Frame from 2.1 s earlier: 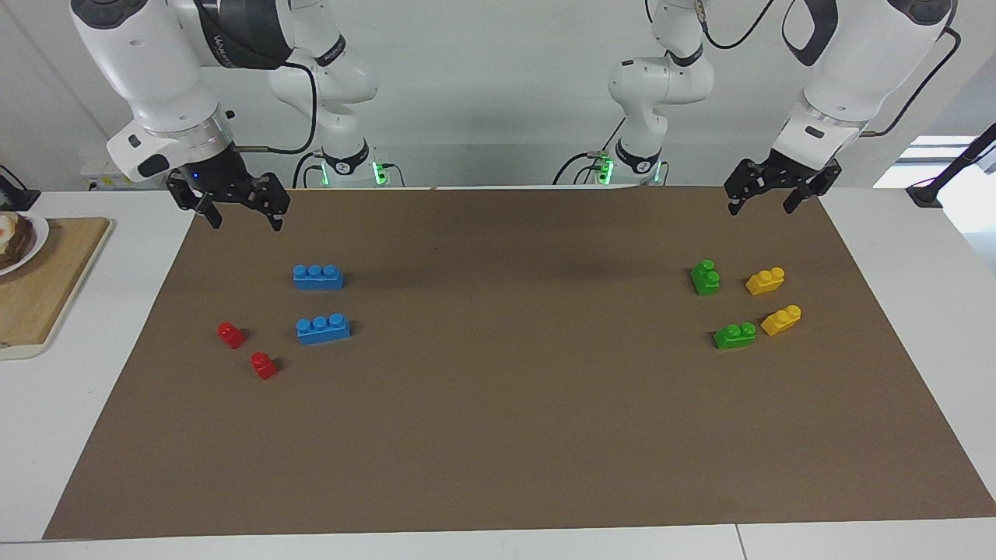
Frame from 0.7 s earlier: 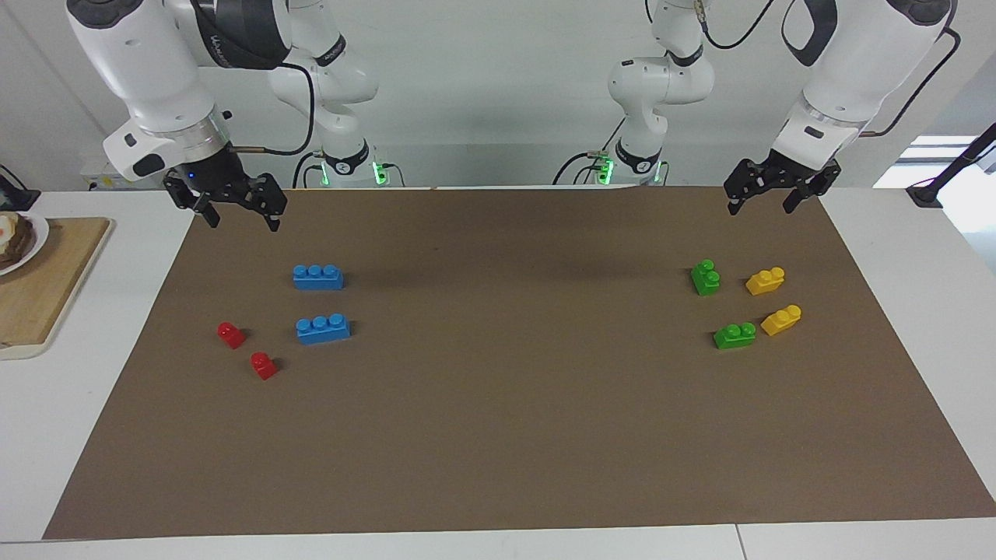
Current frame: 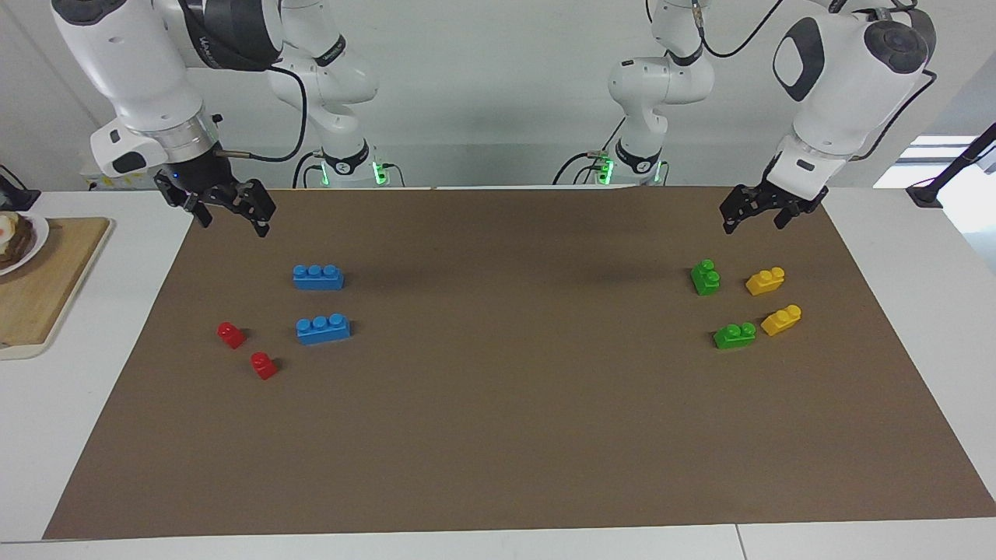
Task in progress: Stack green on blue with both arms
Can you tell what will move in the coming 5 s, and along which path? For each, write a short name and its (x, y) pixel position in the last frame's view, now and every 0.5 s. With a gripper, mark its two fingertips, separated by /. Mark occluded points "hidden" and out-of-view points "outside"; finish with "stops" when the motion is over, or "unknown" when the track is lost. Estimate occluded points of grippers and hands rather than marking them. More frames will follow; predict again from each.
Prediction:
robot's left gripper: (731, 230)/(778, 225) (727, 257)/(771, 254) (714, 268)/(754, 264) (704, 274)/(741, 267) (696, 279)/(731, 272) (691, 281)/(723, 274) (695, 281)/(711, 278) (705, 276)/(718, 272) (708, 274)/(720, 268) (700, 275)/(710, 268) (688, 271)/(697, 262)
robot's right gripper: (210, 224)/(263, 233) (224, 218)/(261, 243) (250, 218)/(264, 253) (258, 238)/(263, 277) (269, 259)/(271, 301) (277, 283)/(275, 324) (296, 294)/(295, 334) (305, 308)/(304, 348) (306, 314)/(307, 351) (306, 318)/(309, 351) (312, 326)/(312, 347)

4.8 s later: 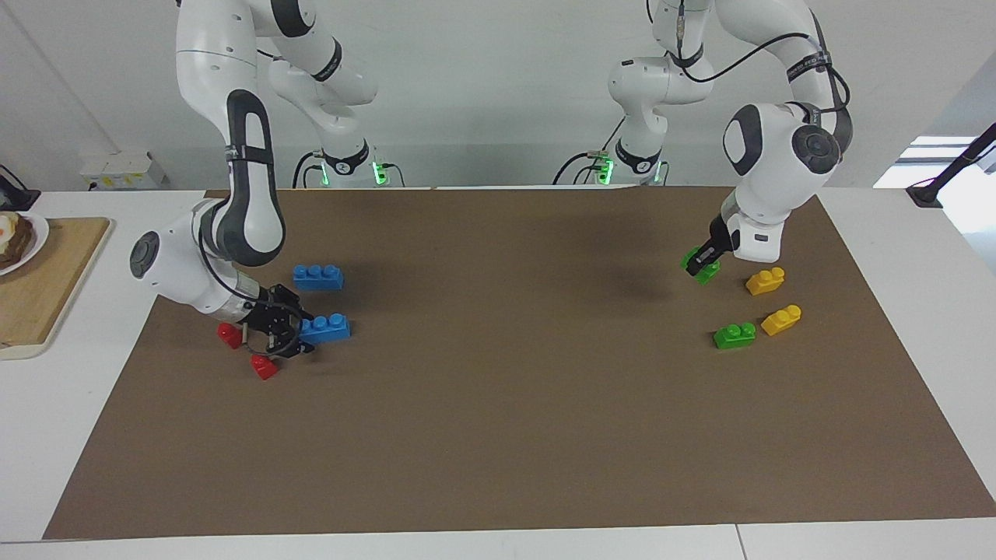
blue brick: (324, 328) (325, 329) (328, 330) (387, 325) (473, 315) (507, 308) stops
green brick: (702, 264) (692, 264) (683, 263) (674, 263) (658, 264) (625, 271) (600, 274) (573, 287) (542, 291) (530, 292) (522, 295)
robot's left gripper: (692, 271)/(702, 263) (681, 271)/(690, 262) (677, 272)/(684, 261) (675, 274)/(680, 262) (651, 276)/(654, 263) (625, 283)/(624, 269) (608, 284)/(604, 271) (572, 302)/(568, 288) (543, 302)/(538, 289) (527, 305)/(523, 292) (525, 306)/(520, 294)
robot's right gripper: (311, 322)/(312, 350) (312, 331)/(313, 344) (315, 333)/(316, 346) (389, 327)/(390, 342) (468, 310)/(468, 325) (494, 306)/(495, 320) stops

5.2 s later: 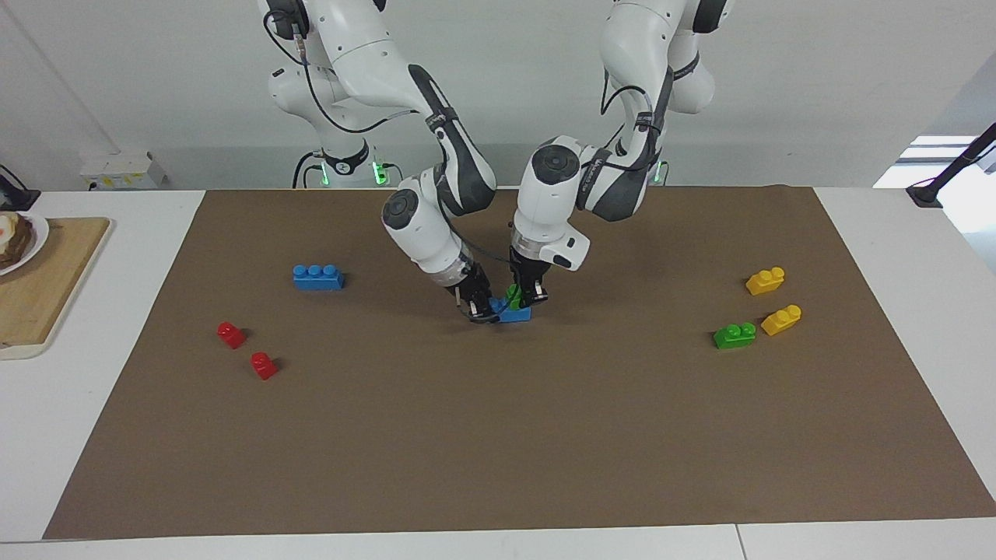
robot's left gripper: (519, 306)/(514, 293) (515, 305)/(510, 293) (515, 308)/(512, 296) (515, 309)/(512, 297) (517, 313)/(513, 296) (540, 329)/(528, 295) (566, 304)/(558, 268) (607, 276)/(613, 240) (671, 250)/(690, 219) (687, 233)/(718, 211) (720, 242)/(754, 224)
robot's right gripper: (495, 308)/(496, 320) (495, 308)/(496, 320) (495, 308)/(496, 320) (495, 308)/(496, 320) (495, 308)/(496, 320) (491, 302)/(493, 328) (467, 298)/(466, 334) (433, 278)/(431, 318) (371, 266)/(379, 302) (307, 240)/(337, 263) (261, 228)/(312, 231)

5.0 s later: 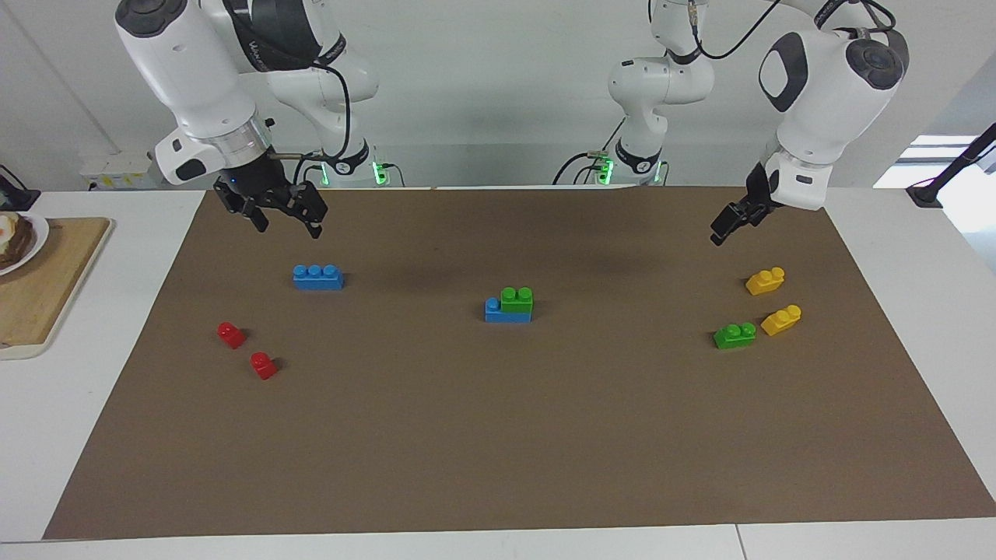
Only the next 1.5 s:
robot's left gripper: (721, 242)/(754, 224) (713, 238)/(751, 224) (723, 239)/(765, 229) (732, 238)/(775, 228)
robot's right gripper: (260, 228)/(312, 231) (232, 227)/(287, 229) stops

